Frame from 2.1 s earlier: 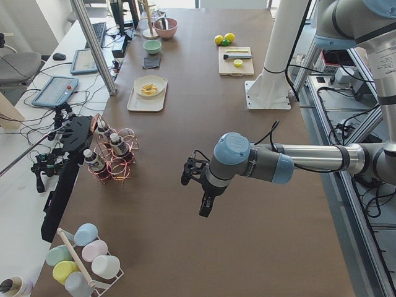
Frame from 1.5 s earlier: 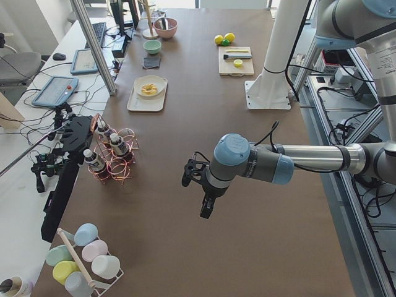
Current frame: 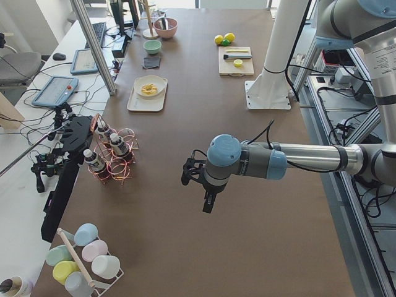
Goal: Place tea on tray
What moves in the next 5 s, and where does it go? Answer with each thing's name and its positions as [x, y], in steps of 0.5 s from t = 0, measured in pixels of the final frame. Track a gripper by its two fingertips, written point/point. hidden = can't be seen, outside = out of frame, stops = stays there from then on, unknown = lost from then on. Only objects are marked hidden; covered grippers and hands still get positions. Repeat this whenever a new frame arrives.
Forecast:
robot's left gripper: [206, 208]/[212, 187] [207, 209]/[212, 187] [200, 201]/[206, 180] [168, 175]/[176, 157] [145, 149]/[153, 133] [133, 144]/[139, 129] [120, 145]/[127, 131] [114, 146]/[120, 134] [110, 144]/[115, 134] [111, 142]/[114, 136] [109, 137]/[111, 132]

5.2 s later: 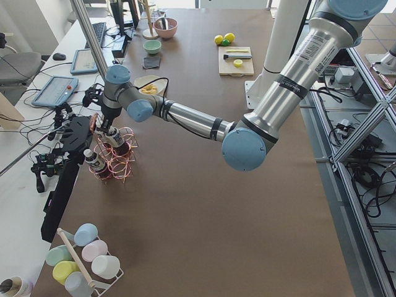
tea bottle with white cap: [117, 141] [132, 122] [147, 102] [162, 85] [174, 84] [187, 83] [197, 82] [201, 82] [203, 82] stops
robot's left gripper: [106, 133]/[109, 128] [102, 113]/[105, 107] [126, 88]/[127, 83] [155, 72]/[156, 68] [179, 66]/[179, 63] [191, 69]/[192, 65] [195, 71]/[196, 68] [199, 71]/[200, 68] [201, 72]/[201, 69] [201, 74]/[201, 71] [201, 76]/[203, 70]

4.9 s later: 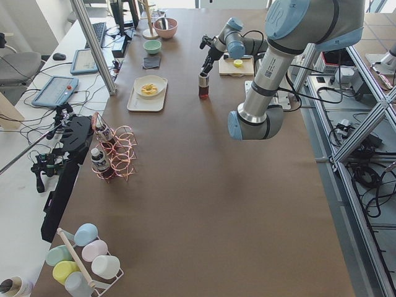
tea bottle with white cap: [204, 85] [204, 85] [204, 85] [204, 85] [204, 85] [204, 85] [204, 85] [203, 84] [201, 83] [199, 82] [188, 83]
robot's left gripper: [201, 77]/[202, 71] [200, 73]/[201, 65] [188, 75]/[191, 65] [178, 99]/[183, 88] [172, 130]/[180, 117] [173, 141]/[180, 128] [178, 158]/[186, 143] [183, 164]/[191, 148] [183, 164]/[191, 149] [181, 167]/[190, 151] [184, 172]/[192, 156]
robot's right gripper: [209, 4]/outside [204, 2]/outside [195, 5]/[193, 1] [196, 18]/[195, 15] [208, 43]/[209, 38] [214, 61]/[215, 53] [205, 70]/[205, 63] [202, 73]/[202, 66] [203, 74]/[202, 68] [200, 72]/[200, 69] [187, 67]/[187, 64]

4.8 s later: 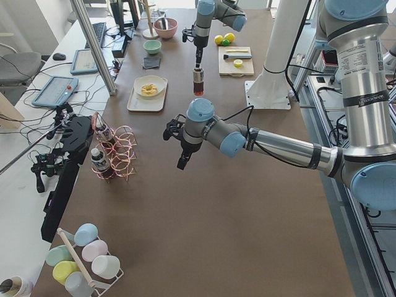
tea bottle with white cap: [198, 81] [176, 85] [154, 88] [148, 91] [145, 93] stops
robot's left gripper: [181, 168]/[190, 152] [189, 180]/[197, 163] [195, 186]/[202, 168] [197, 189]/[204, 170] [197, 189]/[204, 170] [200, 186]/[205, 166] [210, 188]/[214, 169] [214, 190]/[218, 170] [216, 195]/[221, 176] [206, 200]/[211, 180] [193, 201]/[198, 181]
robot's right gripper: [196, 69]/[196, 66] [173, 69]/[173, 66] [149, 76]/[150, 73] [141, 80]/[142, 77] [140, 82]/[143, 76] [149, 74]/[152, 65] [172, 51]/[173, 44] [182, 34]/[180, 27] [185, 14]/[182, 7] [192, 1]/outside outside

